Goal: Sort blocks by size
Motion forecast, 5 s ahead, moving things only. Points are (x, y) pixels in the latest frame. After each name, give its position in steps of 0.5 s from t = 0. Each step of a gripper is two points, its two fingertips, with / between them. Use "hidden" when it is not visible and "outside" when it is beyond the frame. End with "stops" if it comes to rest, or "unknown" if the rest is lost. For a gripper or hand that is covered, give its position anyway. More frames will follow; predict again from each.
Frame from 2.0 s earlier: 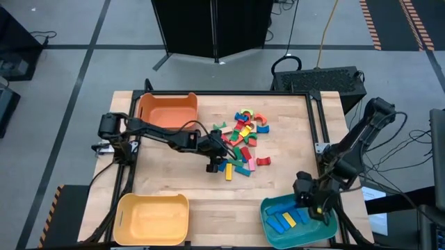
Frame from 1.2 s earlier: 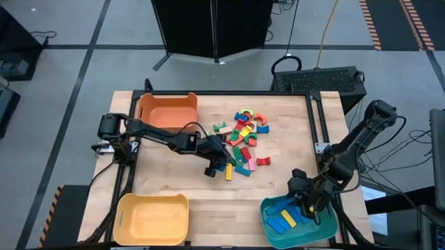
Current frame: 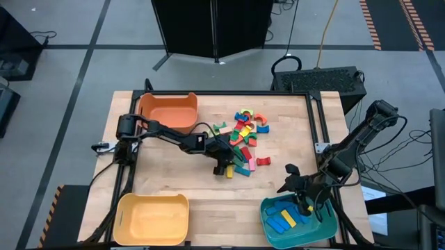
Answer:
yellow rectangular block: (229, 170) (228, 169) (222, 173) stops
robot's right gripper: (279, 200)/(277, 193) (278, 199)/(277, 192) (278, 199)/(277, 192) (278, 199)/(277, 192) (278, 199)/(277, 192) (278, 198)/(276, 191) (271, 185)/(271, 178) (260, 170)/(261, 163) (250, 165)/(250, 159) (248, 166)/(247, 159) (245, 164)/(244, 160)

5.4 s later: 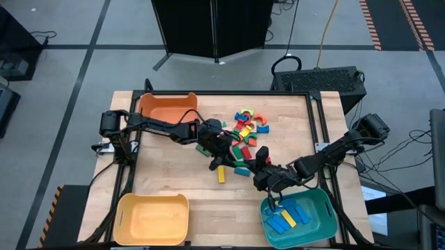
green rectangular block: (241, 164) (241, 163) (249, 159) (264, 165) (273, 186) (283, 206) (284, 212) stops
robot's left gripper: (236, 163)/(235, 166) (238, 162)/(235, 168) (235, 152)/(232, 160) (234, 152)/(232, 162) (232, 153)/(230, 164) (234, 159)/(232, 169) (238, 164)/(234, 174) stops
robot's right gripper: (245, 163)/(244, 161) (245, 163)/(244, 161) (252, 157)/(252, 155) (269, 170)/(269, 167) (281, 195)/(281, 192) (290, 210)/(290, 208) (285, 212)/(285, 208) (282, 210)/(282, 203) (280, 207)/(280, 201) stops

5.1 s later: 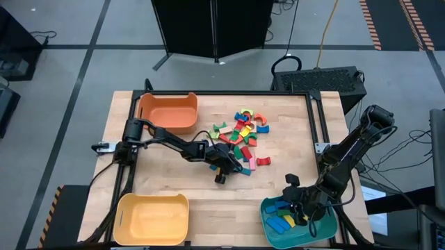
robot's right gripper: (278, 207)/(278, 201) (277, 205)/(276, 199) (275, 196)/(274, 190) (275, 196)/(274, 190) (275, 196)/(274, 190) (275, 196)/(274, 190) (275, 196)/(274, 190) (275, 196)/(274, 190) (271, 186)/(271, 180) (258, 174)/(259, 167) (252, 176)/(252, 166)

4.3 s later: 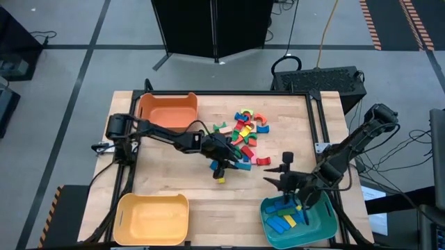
teal rectangular block: (243, 166) (243, 167) (242, 169) (241, 170) (241, 170) (242, 170) (250, 173) (262, 179) (274, 189) (283, 204) (282, 215)
robot's left gripper: (239, 164)/(238, 168) (238, 165)/(237, 168) (238, 165)/(237, 169) (238, 167)/(236, 170) (238, 167)/(236, 171) (239, 166)/(236, 171) (239, 167)/(236, 172) (238, 159)/(234, 167) (235, 162)/(232, 171) (230, 155)/(229, 164) (228, 156)/(227, 165)
robot's right gripper: (263, 176)/(264, 170) (253, 176)/(253, 168) (247, 176)/(247, 167) (243, 173)/(242, 167) (242, 170)/(242, 169) (243, 171)/(243, 170) (248, 172)/(248, 170) (260, 178)/(260, 175) (276, 192)/(276, 189) (286, 207)/(285, 205) (283, 211)/(282, 207)

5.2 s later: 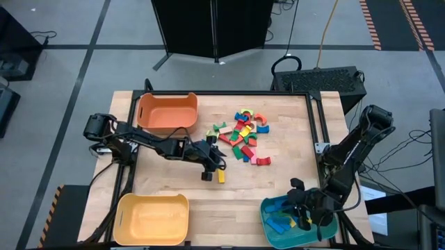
robot's left gripper: (226, 157)/(225, 165) (220, 164)/(216, 171) (221, 160)/(218, 168) (212, 151)/(211, 159) (206, 150)/(206, 158) (206, 154)/(206, 162) (210, 161)/(210, 170) stops
robot's right gripper: (282, 211)/(281, 206) (277, 208)/(277, 202) (270, 203)/(269, 197) (250, 162)/(252, 156) (230, 163)/(231, 158) (220, 171)/(220, 162) (222, 181)/(221, 163) stops

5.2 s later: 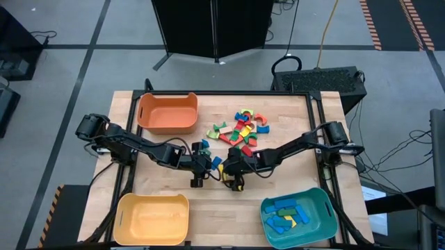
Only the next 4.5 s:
yellow rectangular block: (222, 173) (229, 177) (245, 179) (261, 191) (277, 202) (288, 212) (290, 215) stops
robot's left gripper: (211, 162)/(211, 171) (212, 162)/(211, 171) (213, 162)/(213, 170) (214, 160)/(214, 169) (215, 160)/(215, 169) (216, 160)/(216, 169) (218, 160)/(218, 169) stops
robot's right gripper: (223, 181)/(222, 165) (231, 186)/(230, 169) (247, 188)/(246, 171) (265, 197)/(265, 179) (278, 211)/(280, 194) (288, 221)/(292, 205) (291, 222)/(298, 207) (293, 219)/(301, 205) (293, 219)/(299, 204) (296, 222)/(304, 205)

